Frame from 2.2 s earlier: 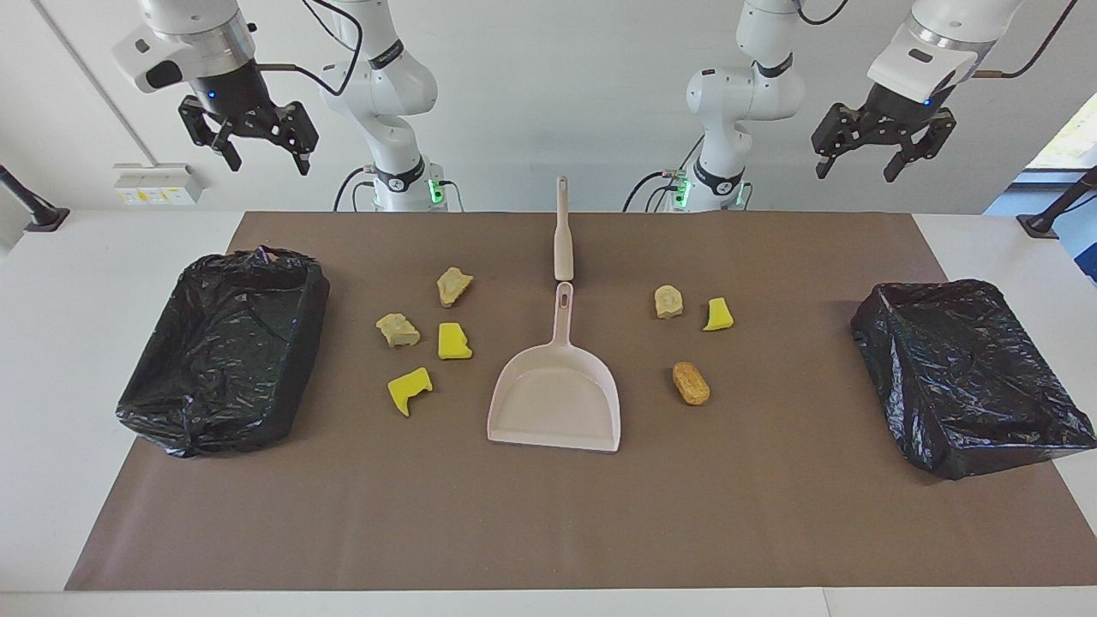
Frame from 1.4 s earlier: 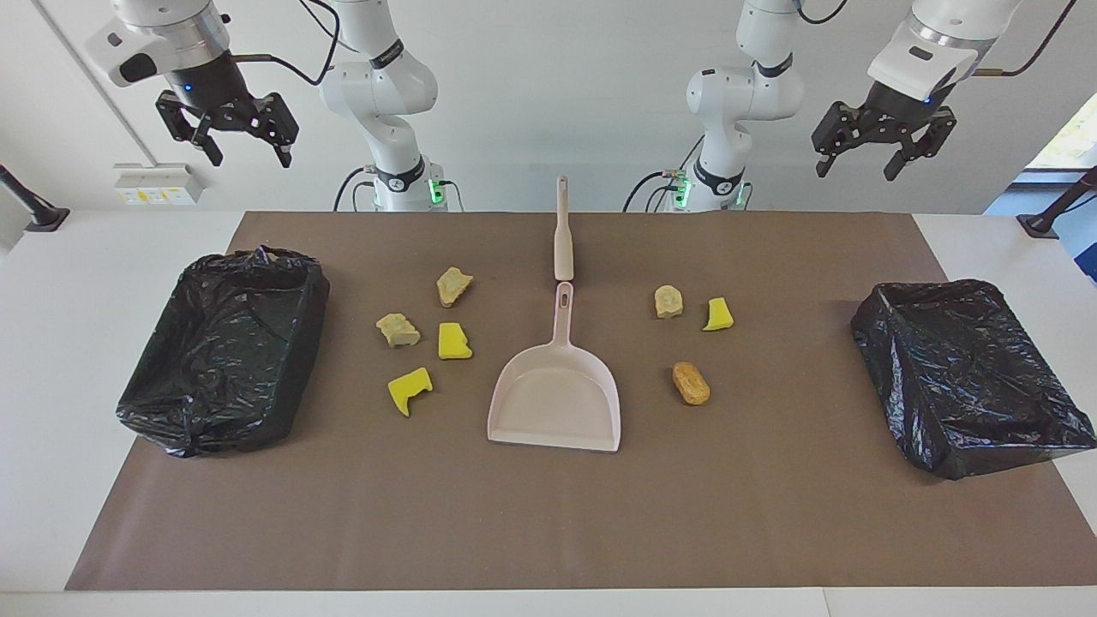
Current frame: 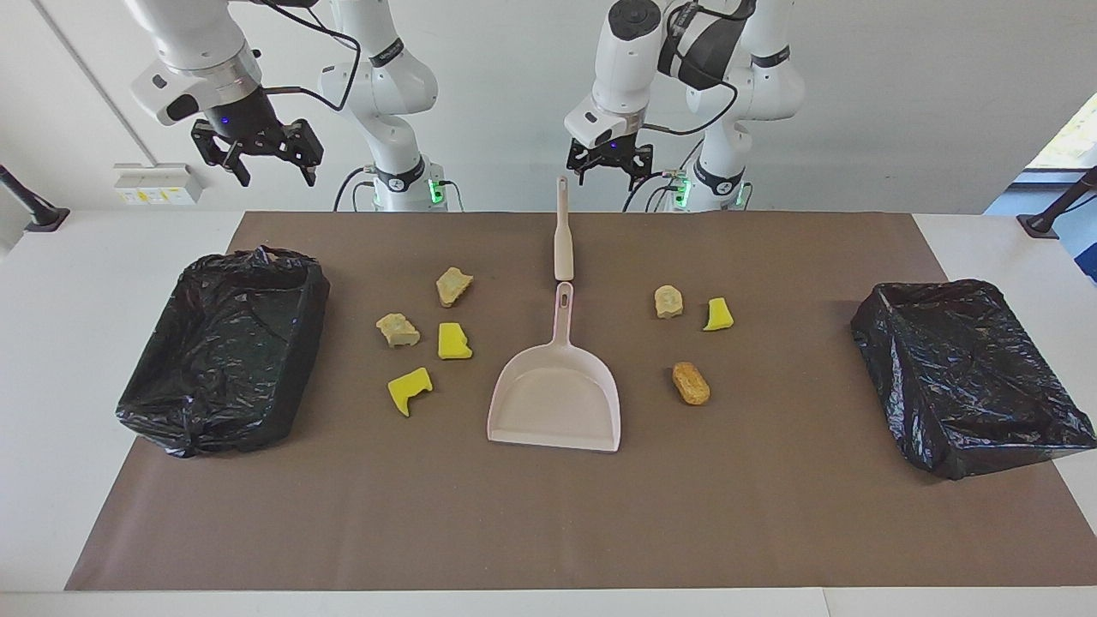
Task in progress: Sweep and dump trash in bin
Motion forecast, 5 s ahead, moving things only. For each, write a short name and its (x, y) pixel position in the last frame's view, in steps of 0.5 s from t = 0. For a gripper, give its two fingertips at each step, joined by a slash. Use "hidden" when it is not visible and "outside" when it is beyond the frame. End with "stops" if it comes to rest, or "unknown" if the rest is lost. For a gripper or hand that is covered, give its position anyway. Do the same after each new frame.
beige hand brush: (562, 236) (562, 236) (562, 238) (565, 247) (593, 256) (617, 268) (643, 277) (683, 300) (719, 335) (745, 366) (731, 403)
pale bread piece: (669, 302) (669, 302) (669, 302) (669, 302) (669, 302) (669, 302) (670, 303) (686, 321) (714, 353) stops
robot's left gripper: (581, 183)/(626, 188) (546, 195)/(585, 197) (548, 201)/(576, 203) (558, 205)/(568, 206) (589, 206)/(600, 206) (619, 218)/(631, 220) (657, 226)/(667, 231) (714, 258)/(724, 266) (750, 289)/(761, 297) (743, 304)/(757, 307) (686, 360)/(696, 355)
robot's right gripper: (249, 182)/(310, 182) (250, 181)/(310, 181) (251, 180)/(312, 180) (252, 180)/(312, 180) (285, 182)/(345, 183) (419, 252)/(472, 258) (493, 283)/(540, 293) (537, 298)/(583, 306) (545, 298)/(590, 304) (549, 306)/(571, 308) (539, 300)/(555, 301)

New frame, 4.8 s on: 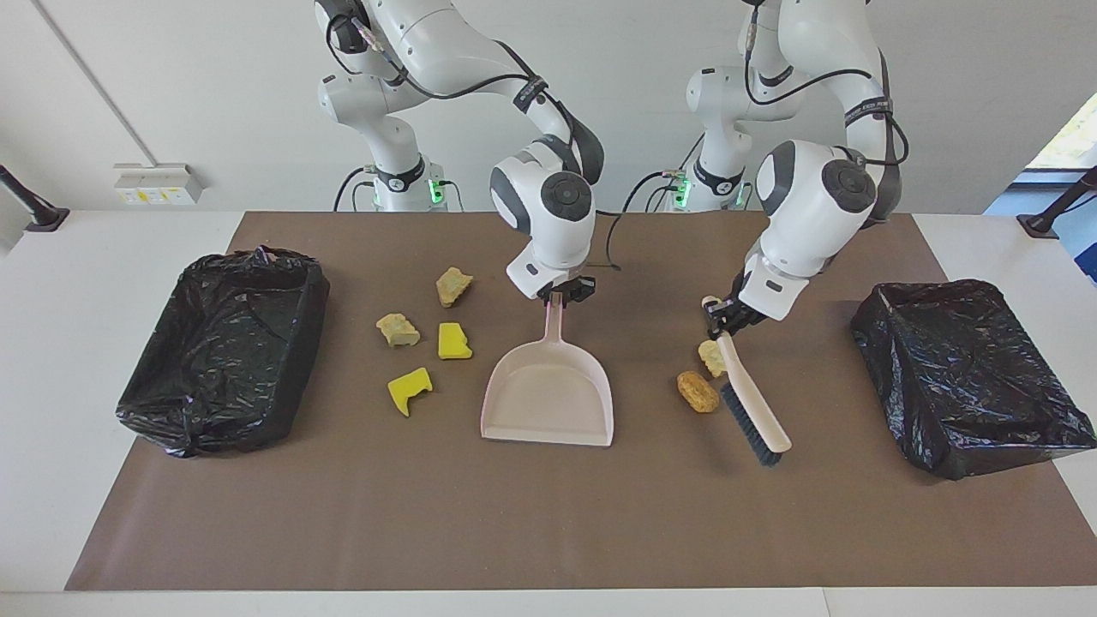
pink dustpan: (548, 382) (528, 365) (516, 350) (519, 326) (540, 305) (573, 301) (583, 305) stops
beige hand brush: (749, 394) (701, 416) (700, 354) (709, 308) (738, 299) (760, 308) (746, 308) (702, 306) (639, 300) (631, 295) (668, 298)
pale bread piece: (713, 357) (718, 358) (729, 346) (735, 341) (741, 343) (755, 346) (741, 344) (695, 343) (623, 341) (599, 343) (600, 343)
yellow sponge wedge: (720, 315) hidden (720, 315) hidden (720, 315) (720, 314) (714, 313) (679, 308) (614, 307) (589, 304) (594, 305)
golden bread roll: (698, 391) (700, 389) (723, 367) (729, 359) (729, 365) (735, 379) stops
robot's left gripper: (711, 339)/(723, 336) (656, 369)/(666, 363) (660, 305)/(671, 300) (675, 250)/(687, 245) (727, 249)/(738, 247) (733, 264)/(744, 262) (723, 263)/(735, 261) (676, 266)/(687, 265) (608, 260)/(619, 259) (601, 232)/(613, 233) (638, 222)/(650, 223)
robot's right gripper: (547, 303)/(562, 305) (509, 282)/(526, 281) (455, 280)/(471, 272) (421, 291)/(429, 277) (452, 291)/(456, 277) (486, 280)/(491, 268) (500, 277)/(506, 266) (506, 284)/(512, 273) stops

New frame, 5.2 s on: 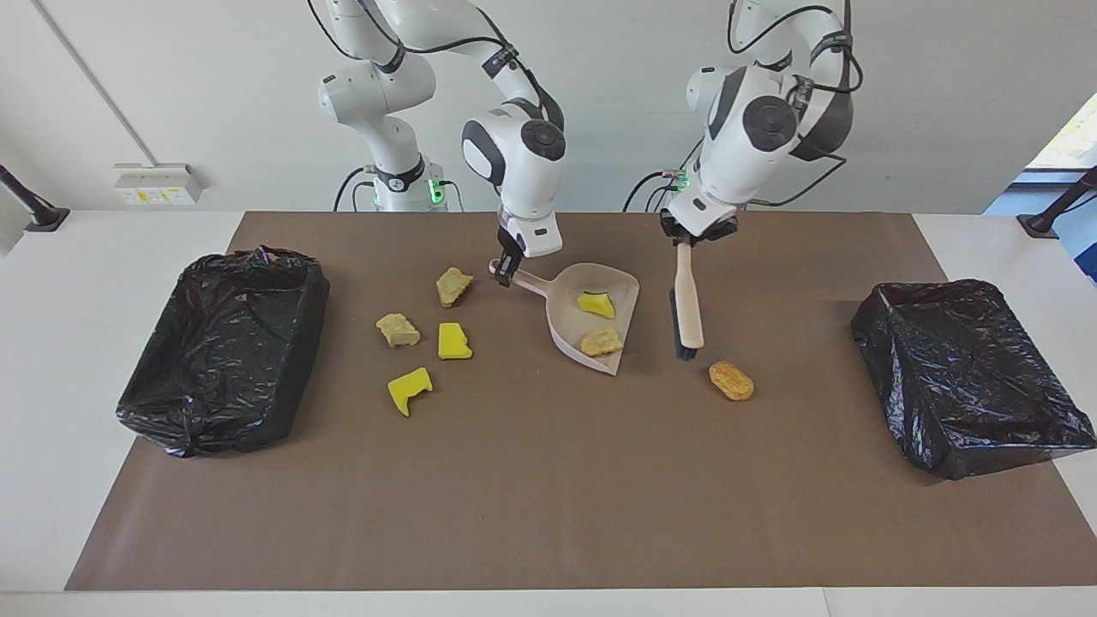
pink dustpan: (584, 312) (584, 312) (584, 312) (584, 312) (584, 312) (584, 312) (581, 315) (556, 329) (477, 332) (336, 316) (217, 306)
beige hand brush: (686, 300) (790, 372) (762, 379) (692, 338) (629, 306) (633, 286) (646, 245) (626, 222) (588, 220) (583, 225) (580, 226)
pale bread piece: (600, 343) (600, 343) (600, 343) (598, 342) (588, 338) (594, 340) (587, 344) (557, 357) (473, 363) (335, 352) (215, 344)
yellow sponge wedge: (596, 305) (596, 305) (596, 305) (596, 304) (591, 298) (583, 295) (580, 298) (556, 309) (483, 308) (347, 291) (234, 286)
golden bread roll: (730, 381) (730, 381) (721, 376) (660, 344) (596, 314) (579, 310) (576, 313) (551, 323) (473, 325) (333, 309) (214, 302)
robot's left gripper: (676, 243)/(689, 244) (778, 312)/(791, 315) (770, 323)/(783, 327) (698, 282)/(710, 286) (617, 254)/(629, 255) (635, 236)/(647, 236) (641, 191)/(654, 192) (612, 171)/(624, 171) (574, 181)/(584, 181) (571, 186)/(581, 185) (564, 193)/(590, 194)
robot's right gripper: (505, 285)/(510, 274) (505, 285)/(510, 274) (505, 285)/(510, 274) (505, 285)/(510, 274) (505, 285)/(510, 274) (505, 285)/(510, 274) (502, 286)/(508, 276) (475, 291)/(483, 281) (387, 288)/(398, 275) (232, 288)/(244, 273) (90, 269)/(104, 254)

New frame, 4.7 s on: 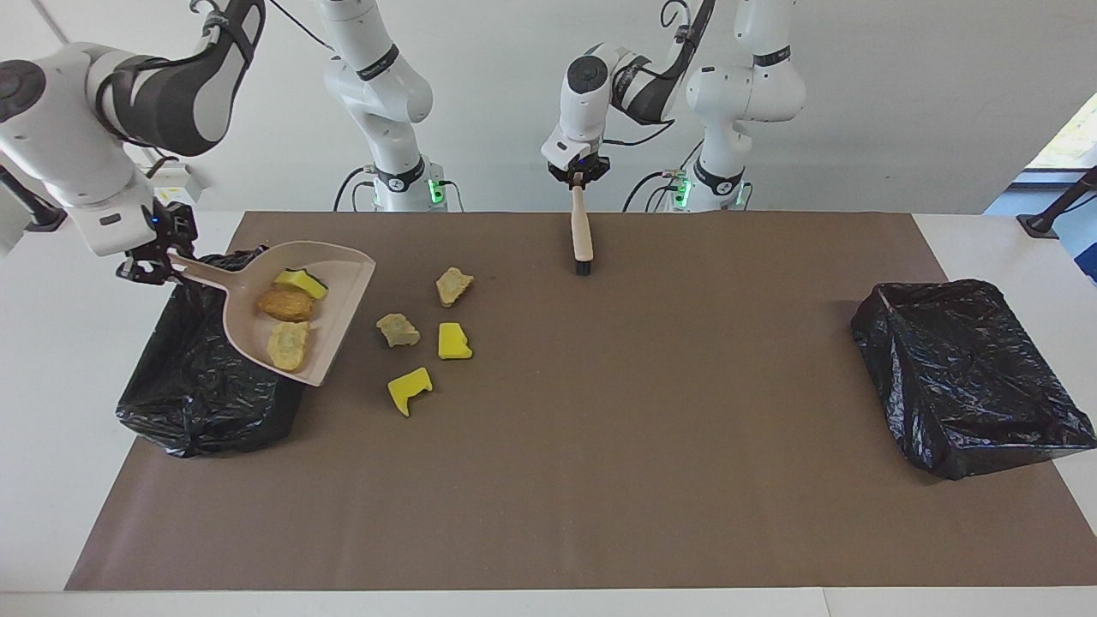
pink dustpan: (288, 308) (182, 305) (193, 312) (198, 314) (201, 315) (206, 311) (199, 305) (174, 296) (204, 306) (307, 343) (437, 382)
pale bread piece: (288, 346) (179, 343) (211, 351) (231, 354) (236, 355) (257, 369) (267, 377) (266, 377) hidden (266, 377) (266, 377)
yellow sponge wedge: (300, 284) (201, 286) (219, 297) (229, 302) (240, 310) (255, 309) (263, 300) (254, 305) hidden (230, 324) (230, 324)
golden bread roll: (285, 303) (179, 302) (221, 319) (260, 329) (278, 323) (282, 319) (283, 319) (283, 319) hidden (283, 319) (283, 319)
robot's left gripper: (569, 187)/(580, 187) (560, 196)/(596, 197) (615, 209)/(660, 215) (732, 211)/(787, 215) (791, 195)/(854, 201) (804, 177)/(869, 184) stops
robot's right gripper: (183, 281)/(194, 265) (57, 268)/(72, 253) (65, 287)/(76, 271) (74, 288)/(83, 271) (76, 284)/(85, 268) (86, 272)/(95, 256) (81, 266)/(90, 250) (46, 250)/(56, 233) (48, 249)/(58, 232) (190, 278)/(205, 265) (374, 302)/(391, 295)

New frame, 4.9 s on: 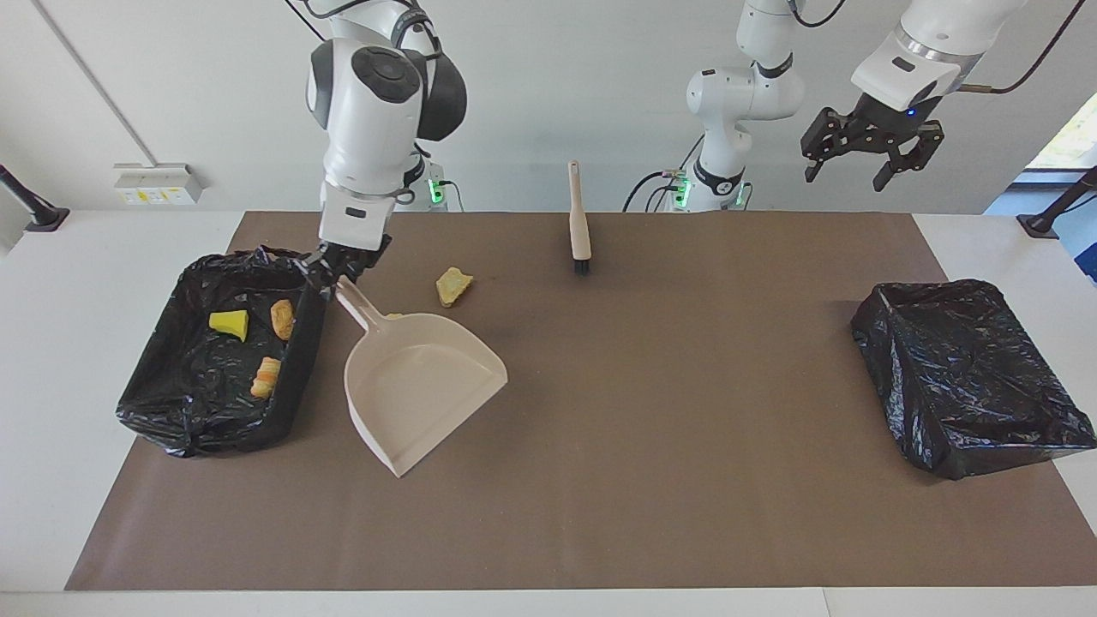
pink dustpan: (417, 379) (503, 391) (579, 391) (594, 392) stops
robot's left gripper: (812, 177)/(876, 184) (812, 177)/(876, 184) (812, 177)/(876, 184) (812, 177)/(876, 184) (812, 177)/(876, 184) (811, 177)/(875, 184) (797, 181)/(860, 188) (663, 262)/(717, 264) (585, 312)/(632, 313) (574, 336)/(620, 335) (576, 334)/(603, 335)
robot's right gripper: (330, 297)/(348, 289) (473, 300)/(491, 297) (562, 308)/(578, 308) (581, 310)/(597, 310) (582, 312)/(598, 311) (571, 311)/(603, 310) (559, 264)/(606, 264) (562, 199)/(605, 197) (558, 178)/(597, 177) (555, 177)/(592, 177) (566, 179)/(584, 179)

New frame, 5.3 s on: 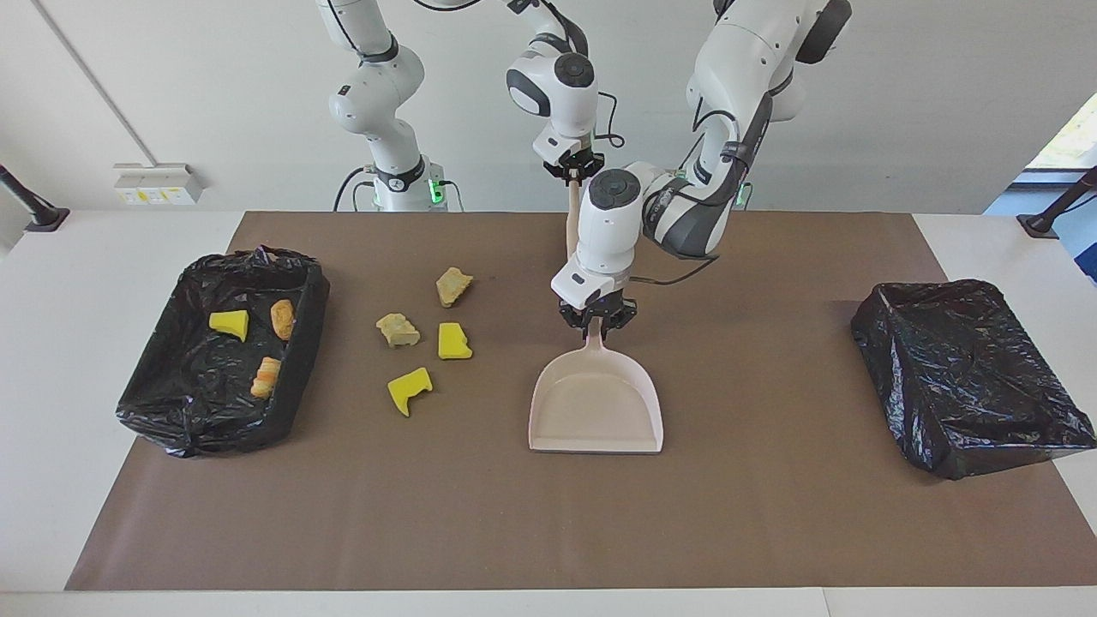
pink dustpan: (595, 391) (605, 371) (586, 334) (557, 312) (559, 302) (560, 298) (560, 298) (560, 298) (559, 296) (551, 287) (548, 281)
beige hand brush: (574, 225) (532, 223) (446, 249) (372, 293) (381, 330) (420, 331) (487, 309) (509, 296) (453, 278) (412, 253) (420, 259)
tan bread chunk: (398, 329) (398, 329) (398, 329) (398, 329) (403, 327) (436, 313) (478, 294) stops
yellow sponge block: (453, 341) (453, 341) (453, 341) (453, 341) (453, 341) (462, 337) (512, 319) (553, 308) (550, 307) (542, 298) (538, 291)
notched yellow-green sponge piece: (410, 389) (410, 389) (410, 389) (410, 389) (413, 388) (439, 383) (492, 377) stops
robot's left gripper: (586, 337)/(602, 337) (630, 314)/(645, 320) (631, 289)/(641, 300) (604, 280)/(608, 292) (604, 271)/(608, 283) (606, 268)/(610, 280) (606, 268)/(610, 279) (606, 268)/(610, 279) (605, 267)/(610, 279) (595, 259)/(598, 271) (594, 255)/(596, 266)
robot's right gripper: (569, 184)/(580, 184) (534, 174)/(545, 175) (448, 191)/(461, 192) (363, 235)/(376, 236) (364, 275)/(377, 275) (404, 276)/(416, 275) (466, 258)/(478, 255) (504, 240)/(515, 236) (428, 218)/(440, 215) (407, 189)/(419, 189) (429, 207)/(441, 208)

